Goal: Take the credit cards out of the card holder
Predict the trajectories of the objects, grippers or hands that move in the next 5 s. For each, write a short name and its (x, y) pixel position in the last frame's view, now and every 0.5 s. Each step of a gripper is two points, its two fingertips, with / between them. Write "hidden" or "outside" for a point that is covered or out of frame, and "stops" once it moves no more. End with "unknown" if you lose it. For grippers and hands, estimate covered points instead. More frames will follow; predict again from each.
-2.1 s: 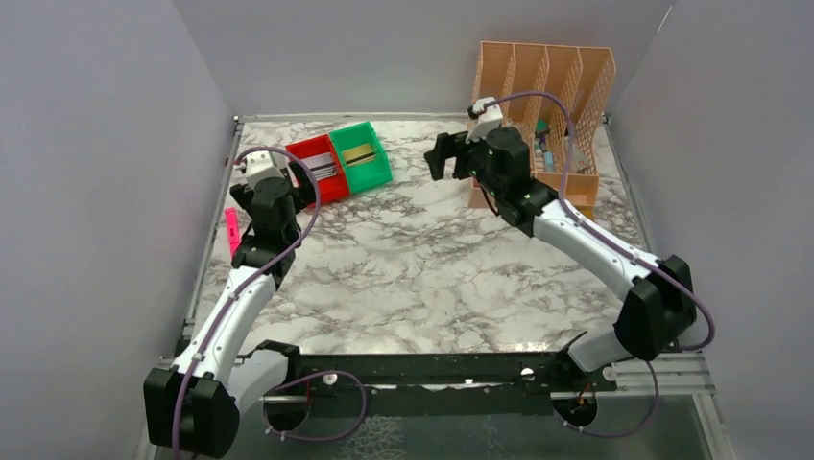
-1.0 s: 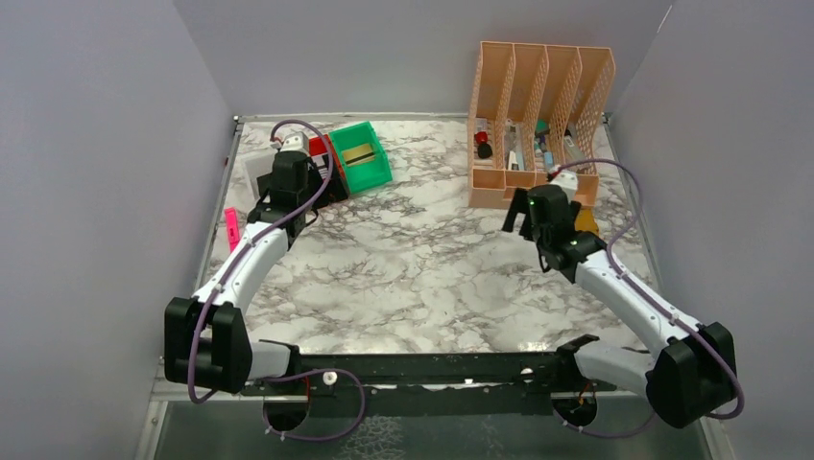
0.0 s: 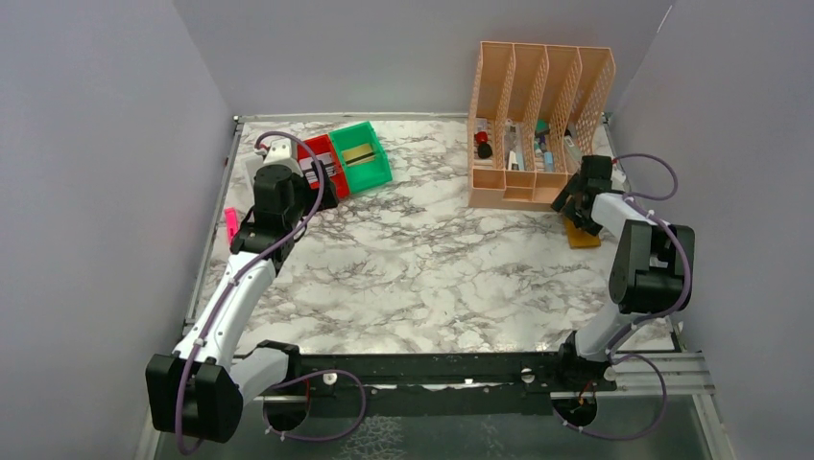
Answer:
mustard card holder: (581, 229) (566, 235) (537, 259) (534, 258) (528, 252) (498, 255) (455, 284) (413, 319) (401, 328) (397, 330) hidden
robot's left gripper: (297, 191)/(333, 184) (298, 196)/(333, 188) (298, 196)/(334, 188) (300, 196)/(335, 188) (302, 197)/(336, 189) (303, 197)/(337, 189) (294, 200)/(329, 189) (291, 214)/(325, 200) (332, 246)/(360, 237) (356, 272)/(382, 265) (352, 268)/(378, 260)
robot's right gripper: (559, 211)/(583, 227) (550, 220)/(567, 232) (535, 234)/(557, 246) (535, 254)/(553, 266) (536, 247)/(541, 249) (489, 245)/(494, 245) (446, 282)/(454, 278) (396, 307)/(414, 291) (411, 333)/(425, 322) (417, 318)/(420, 316) (450, 288)/(452, 287)

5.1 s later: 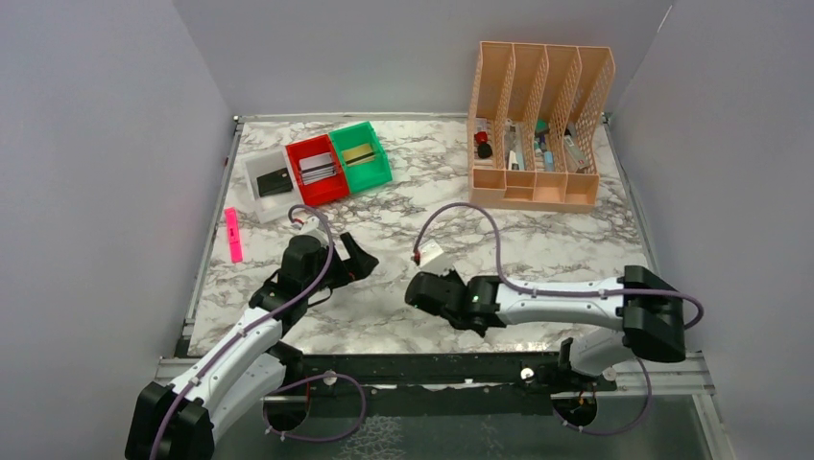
robot's left gripper: (351, 268)/(378, 260) (338, 265)/(365, 254) (364, 279)/(387, 274) (399, 295)/(416, 296) (417, 304)/(434, 307) (421, 304)/(438, 309) (423, 305)/(435, 309) (424, 305)/(433, 309) (423, 305)/(430, 308) (421, 307)/(421, 307) (414, 307)/(431, 314)
robot's right gripper: (445, 292)/(447, 290) (415, 327)/(428, 314) (428, 298)/(445, 290) (429, 302)/(439, 298) (441, 312)/(445, 312) stops

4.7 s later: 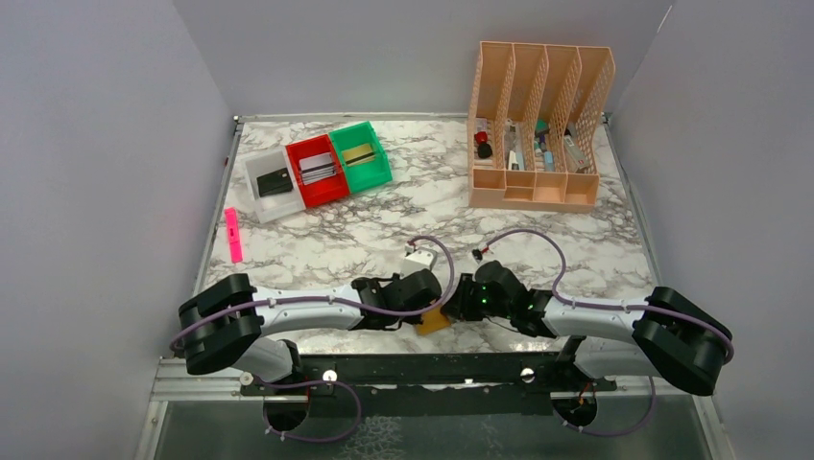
mustard card holder: (430, 315) (428, 315) (426, 315) (425, 315) (425, 314) (425, 313) (425, 313) (426, 313) (425, 313) (423, 308) (415, 305)
robot's left gripper: (418, 308)/(422, 309) (416, 308)/(431, 314) (421, 308)/(426, 309) (415, 310)/(419, 311) (416, 306)/(420, 307) (398, 312)/(411, 314) (389, 317)/(404, 319) (387, 315)/(406, 318) (395, 315)/(398, 315) (402, 304)/(402, 304) (419, 289)/(419, 289)
robot's right gripper: (443, 308)/(448, 308) (441, 309)/(446, 309) (441, 309)/(446, 309) (441, 309)/(446, 309) (435, 310)/(445, 308) (426, 308)/(431, 306) (413, 319)/(418, 317) (414, 316)/(417, 315) (414, 316)/(418, 315) (423, 307)/(430, 305) (436, 293)/(449, 290)

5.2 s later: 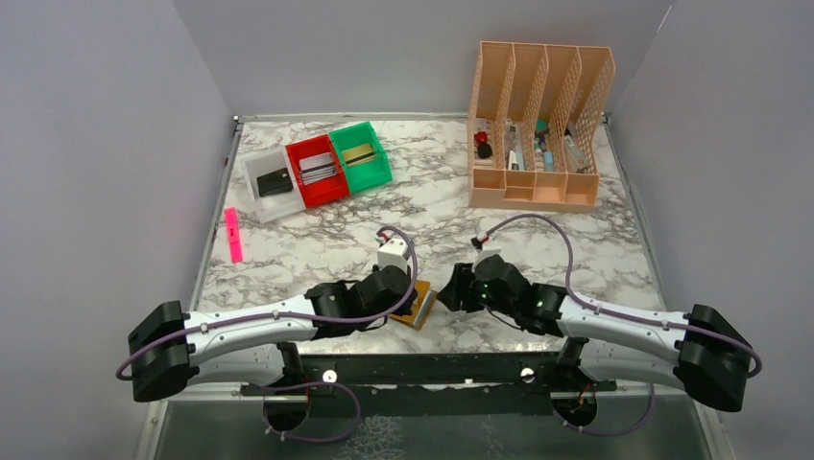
white bin: (272, 184) (272, 184) (272, 184) (272, 184) (272, 184) (274, 186) (278, 188) (282, 190) (321, 216) (346, 233) (346, 233)
red bin: (318, 170) (318, 170) (318, 170) (318, 170) (318, 170) (321, 174) (325, 180) (330, 186) (370, 212) (397, 230) (397, 230)
green bin: (361, 158) (361, 158) (361, 158) (361, 158) (361, 158) (365, 163) (372, 173) (379, 184) (419, 208) (446, 226) (446, 226)
robot's left gripper: (417, 293)/(417, 293) (384, 289)/(384, 289) (368, 284)/(386, 285) (356, 218)/(387, 215) (342, 173)/(370, 166) (332, 176)/(357, 170) (339, 181)/(356, 177) (353, 199)/(368, 196) (399, 232)/(415, 230) (418, 244)/(438, 243) (396, 237)/(422, 237)
robot's right gripper: (438, 295)/(453, 292) (424, 305)/(438, 301) (416, 299)/(429, 295) (440, 270)/(459, 268) (450, 270)/(472, 267) (450, 268)/(473, 265) (450, 268)/(473, 265) (450, 268)/(472, 265) (456, 270)/(478, 268) (463, 277)/(485, 277) (435, 303)/(454, 302)

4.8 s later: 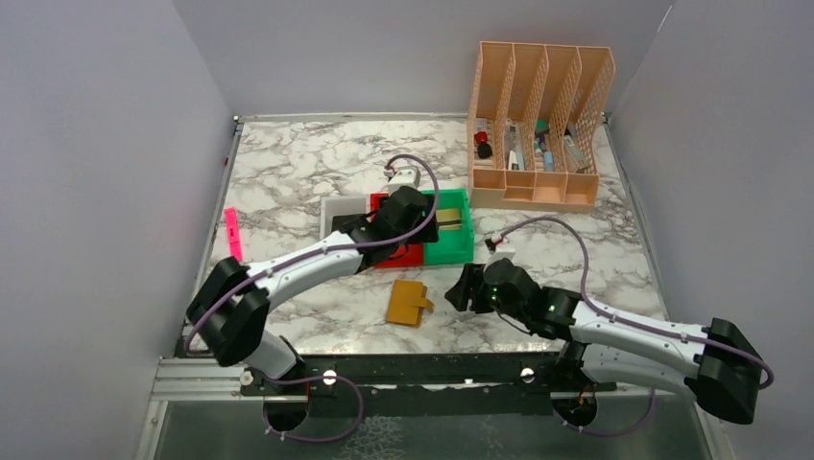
mustard card holder: (407, 302) (407, 302) (407, 302) (407, 300) (408, 299) (411, 299) (454, 290) (426, 307) (418, 317) (416, 321) (412, 327)
robot's left gripper: (411, 226)/(438, 225) (374, 272)/(399, 274) (378, 299)/(398, 302) (383, 301)/(403, 305) (385, 302)/(405, 305) (382, 299)/(402, 302) (379, 296)/(399, 299) (370, 290)/(392, 290) (367, 295)/(391, 295) (388, 300)/(399, 301) (379, 301)/(389, 301)
robot's right gripper: (447, 294)/(465, 293) (422, 311)/(443, 312) (419, 307)/(432, 308) (420, 300)/(428, 300) (411, 294)/(426, 293) (417, 289)/(422, 289) (449, 281)/(454, 280) (414, 312)/(420, 308) (392, 334)/(405, 321) (388, 341)/(401, 327) (405, 340)/(407, 336)

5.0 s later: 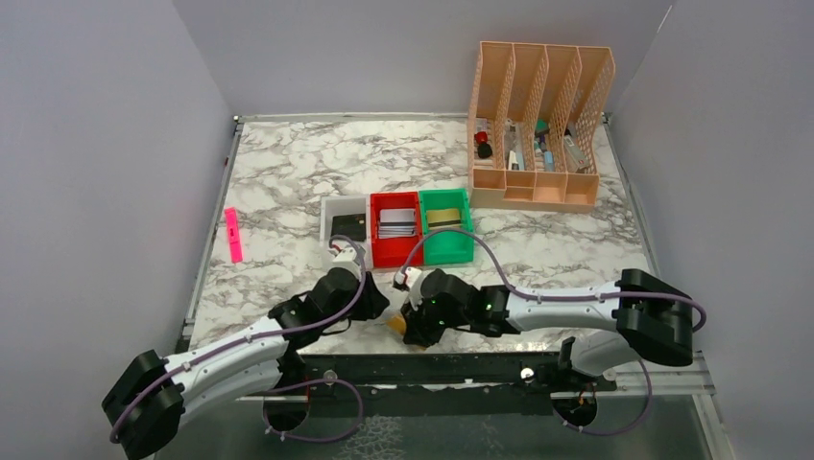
mustard card holder: (412, 327) (403, 332) (402, 328) (415, 320) (410, 309) (406, 301) (409, 304) (421, 310) (428, 313) (424, 309) (414, 308)
robot's left gripper: (380, 301)/(389, 301) (369, 293)/(384, 293) (383, 297)/(401, 301) (400, 304)/(407, 307) (402, 305)/(403, 305) (398, 299)/(398, 299) (408, 305)/(409, 305) (406, 304)/(408, 304) (415, 305)/(433, 313) (398, 298)/(416, 303) (384, 310)/(397, 312)
robot's right gripper: (404, 340)/(407, 335) (410, 361)/(410, 357) (423, 354)/(421, 351) (432, 348)/(429, 342) (430, 333)/(432, 306) (400, 298)/(420, 278) (414, 299)/(438, 295) (435, 305)/(455, 303) (441, 301)/(457, 300) (441, 297)/(455, 296) (436, 300)/(450, 297)

